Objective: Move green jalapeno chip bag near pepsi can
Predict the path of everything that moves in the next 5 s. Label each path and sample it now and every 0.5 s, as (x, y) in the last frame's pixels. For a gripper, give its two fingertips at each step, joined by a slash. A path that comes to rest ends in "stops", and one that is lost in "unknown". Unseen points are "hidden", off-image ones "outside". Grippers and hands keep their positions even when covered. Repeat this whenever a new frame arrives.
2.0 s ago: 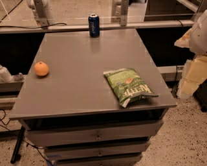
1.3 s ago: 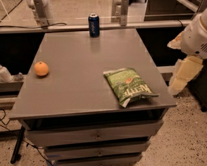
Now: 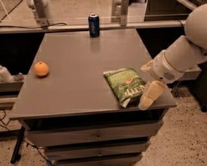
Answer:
green jalapeno chip bag: (129, 87) (128, 86) (127, 85) (127, 74) (127, 64) (127, 56) (125, 42) (125, 35) (124, 32) (123, 32) (120, 32)
robot gripper: (142, 108)/(141, 69) (139, 103)/(139, 77) (140, 92)/(141, 84) (139, 76)/(141, 69) (140, 63)/(141, 57) (140, 52)/(141, 46) (136, 38)/(138, 33) (134, 31)/(136, 28) (132, 29)/(133, 26) (129, 28)/(131, 25) (125, 29)/(126, 26)

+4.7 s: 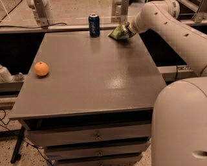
green jalapeno chip bag: (123, 31) (119, 32) (116, 32) (112, 32) (110, 33) (108, 35) (108, 36) (109, 36) stops
robot gripper: (128, 28)/(130, 25) (123, 29)/(125, 27) (118, 31)/(120, 28) (113, 33)/(115, 30) (110, 35)/(112, 32) (108, 36)/(110, 33) (107, 37)/(109, 33) (108, 40)/(111, 33) (107, 46)/(113, 30) (110, 47)/(120, 25) (125, 40)/(134, 16)

